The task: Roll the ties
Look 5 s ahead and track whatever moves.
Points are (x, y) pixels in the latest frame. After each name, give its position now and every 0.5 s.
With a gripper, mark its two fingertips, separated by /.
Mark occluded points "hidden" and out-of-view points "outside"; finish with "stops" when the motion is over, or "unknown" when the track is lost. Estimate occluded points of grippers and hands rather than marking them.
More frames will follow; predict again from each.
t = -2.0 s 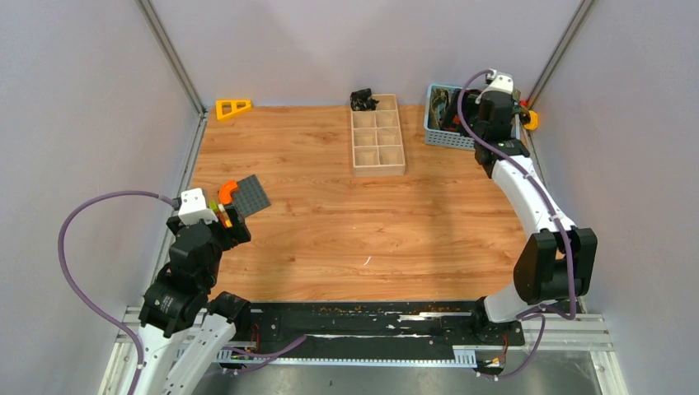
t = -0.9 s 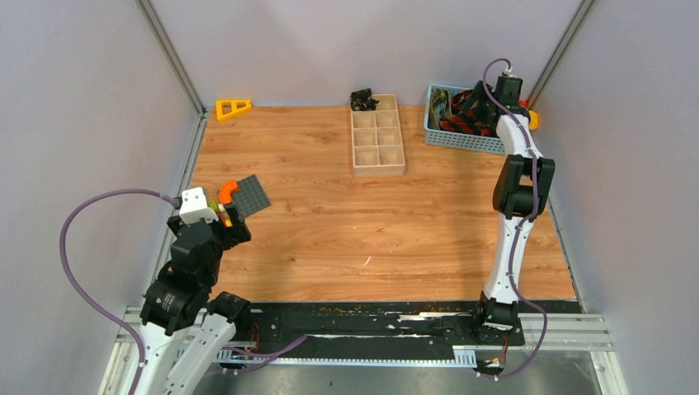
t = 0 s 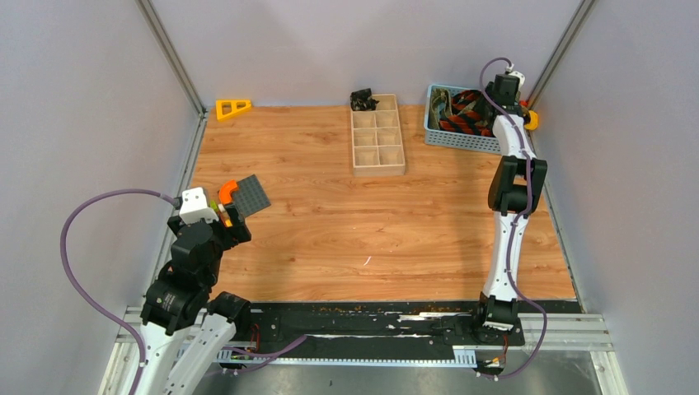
orange and navy striped tie: (467, 113) (471, 93) (475, 68) (419, 60) (370, 89) (397, 153) (387, 188) (369, 207) (363, 215) stops
robot's left gripper: (206, 222)/(241, 213) (206, 222)/(241, 213) (206, 222)/(241, 214) (206, 223)/(240, 214) (206, 223)/(240, 214) (208, 222)/(243, 214) (207, 222)/(242, 214) (206, 222)/(240, 214) (206, 222)/(241, 214) (221, 218)/(255, 212) (267, 220)/(296, 219)
robot's right gripper: (480, 108)/(488, 112) (489, 104)/(490, 105) (487, 34)/(488, 34) (431, 10)/(433, 10) (373, 16)/(374, 15) (404, 74)/(403, 73) (315, 146)/(315, 147) (294, 190)/(294, 192) (291, 195)/(306, 199) (353, 208)/(373, 205) (389, 221)/(401, 223)

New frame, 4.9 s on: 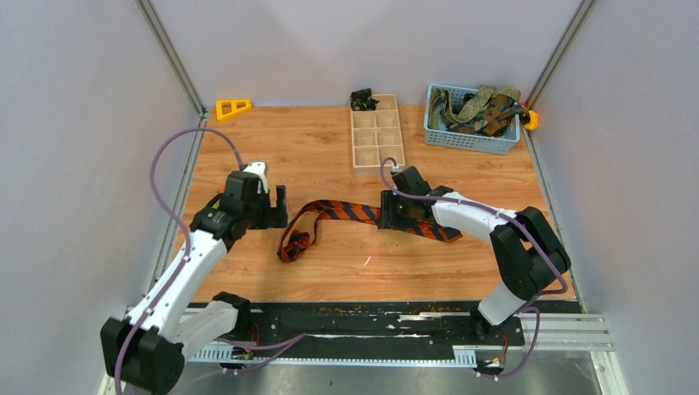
orange and navy striped tie: (363, 215) (372, 214) (389, 213) (408, 215) (413, 216) (413, 216) (413, 216) (413, 216) (413, 216) (403, 217) (394, 217)
robot's left gripper: (254, 217)/(285, 216) (285, 229)/(303, 230) (322, 233)/(326, 234) (347, 235)/(364, 241) (310, 230)/(338, 239) (319, 259)/(343, 268) (334, 256)/(353, 264) (337, 250)/(358, 258) (348, 256)/(348, 256) (353, 243)/(353, 243) (314, 228)/(325, 226)
robot's right gripper: (380, 227)/(393, 227) (399, 218)/(409, 221) (421, 214)/(430, 218) (457, 211)/(467, 218) (450, 201)/(461, 206) (440, 205)/(452, 209) (439, 206)/(451, 210) (436, 208)/(448, 211) (435, 210)/(447, 213) stops

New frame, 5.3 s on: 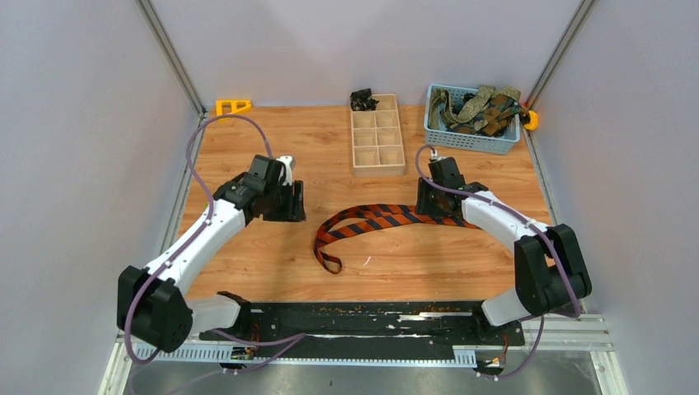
robot's left gripper: (287, 218)/(305, 218) (309, 253)/(328, 259) (336, 264)/(352, 271) (347, 264)/(347, 264) (326, 231)/(326, 231) (281, 234)/(296, 236) (303, 229)/(314, 230) (314, 211)/(323, 212) (313, 208)/(320, 209) (302, 219)/(320, 220) (272, 209)/(302, 207)
robot's right gripper: (416, 212)/(427, 213) (403, 213)/(414, 213) (402, 216)/(413, 216) (402, 219)/(413, 219) (399, 218)/(410, 218) (390, 214)/(400, 213) (350, 211)/(360, 208) (342, 205)/(351, 203) (341, 204)/(350, 202) (348, 223)/(357, 221) (363, 225)/(372, 222)

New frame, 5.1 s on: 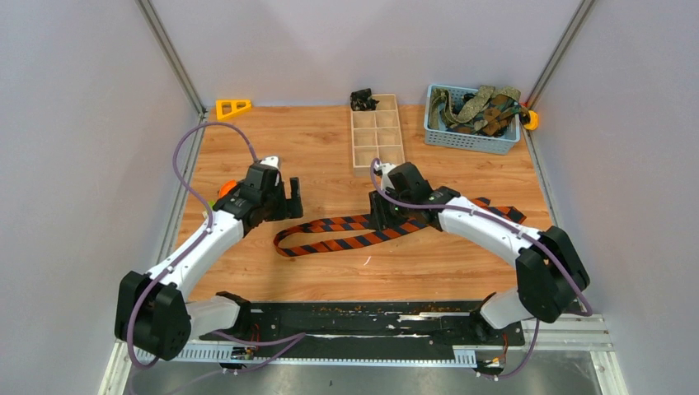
robot's left gripper: (272, 213)/(301, 209) (288, 226)/(310, 225) (304, 216)/(319, 216) (307, 219)/(320, 219) (308, 219)/(320, 219) (308, 215)/(322, 215) (308, 213)/(323, 214) (293, 205)/(317, 206) (299, 212)/(320, 215) (314, 221)/(330, 224) (314, 226)/(329, 229)
robot's right gripper: (369, 227)/(377, 224) (364, 242)/(379, 232) (345, 246)/(356, 231) (349, 245)/(353, 239) (347, 236)/(348, 236) (349, 225)/(350, 224) (352, 221)/(352, 220) (350, 223)/(351, 222) (349, 209)/(355, 204) (371, 221)/(374, 219) (374, 223)/(377, 222)

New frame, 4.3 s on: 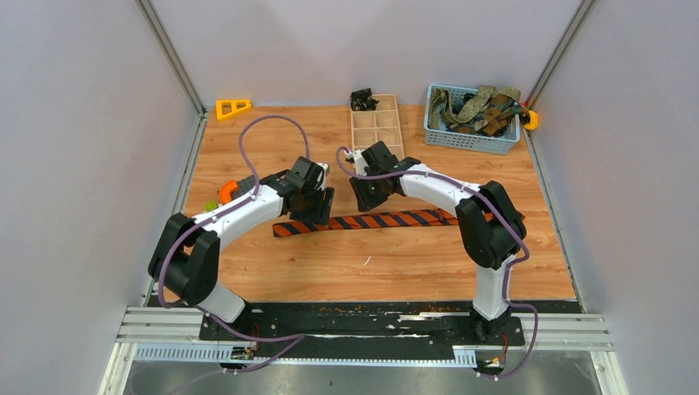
orange and navy striped tie: (393, 220) (393, 222) (393, 223) (393, 224) (397, 232) stops
robot's left gripper: (309, 220)/(328, 223) (315, 223)/(330, 226) (313, 222)/(328, 225) (321, 213)/(335, 215) (320, 224)/(333, 227) (321, 218)/(335, 221) (308, 238)/(324, 242) stops
robot's right gripper: (360, 210)/(366, 207) (371, 221)/(375, 220) (372, 210)/(375, 209) (373, 215)/(375, 214) (377, 227)/(378, 227) (410, 197)/(415, 198) (456, 193)/(465, 197) (481, 202)/(497, 211) (488, 207)/(493, 210) (498, 201)/(501, 202) (495, 217)/(499, 220)

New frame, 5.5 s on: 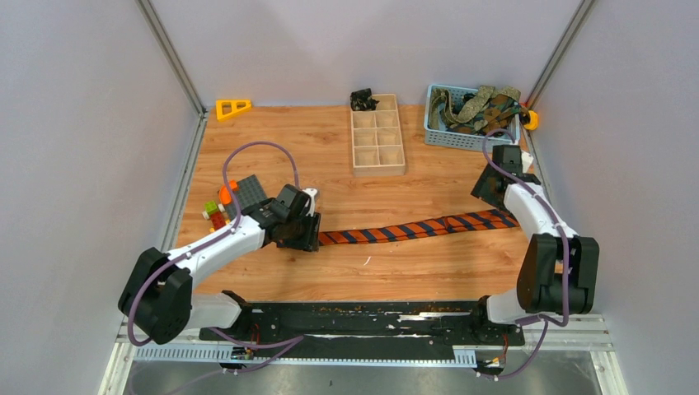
robot's left gripper: (306, 247)/(318, 249) (301, 254)/(310, 256) (300, 243)/(309, 244) (292, 236)/(305, 237) (267, 226)/(282, 224) (272, 230)/(286, 227) (269, 235)/(282, 230) (268, 232)/(279, 226) (266, 229)/(275, 225) (272, 234)/(278, 231) (276, 231)/(276, 231)
robot's right gripper: (479, 197)/(497, 207) (434, 192)/(449, 195) (430, 193)/(442, 196) (404, 190)/(418, 192) (365, 159)/(382, 169) (359, 150)/(374, 165) (361, 143)/(372, 162) (359, 164)/(372, 181) (358, 173)/(371, 189) (357, 176)/(371, 190) (347, 190)/(357, 197)

